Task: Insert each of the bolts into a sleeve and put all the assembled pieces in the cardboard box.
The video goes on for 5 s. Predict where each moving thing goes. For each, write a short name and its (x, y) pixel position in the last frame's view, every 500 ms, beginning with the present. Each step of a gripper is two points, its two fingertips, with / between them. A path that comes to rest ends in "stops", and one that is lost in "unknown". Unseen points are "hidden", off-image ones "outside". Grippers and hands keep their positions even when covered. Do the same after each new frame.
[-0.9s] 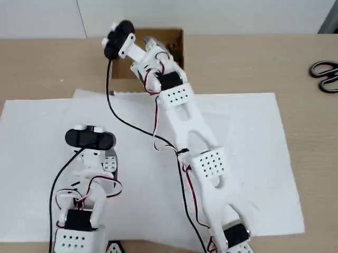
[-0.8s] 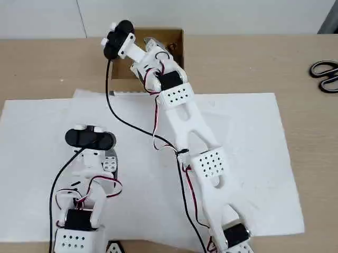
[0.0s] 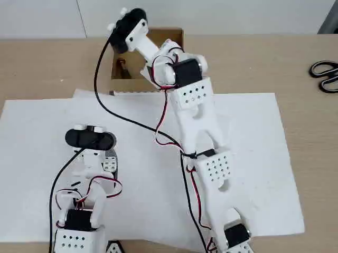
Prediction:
right gripper: (167, 43)/(157, 55) (219, 46)/(209, 53) (271, 75)/(259, 76) (262, 115)/(251, 114) (252, 143)/(242, 143) (238, 148)/(231, 149) (228, 144)/(223, 146) (227, 144)/(222, 146) stops

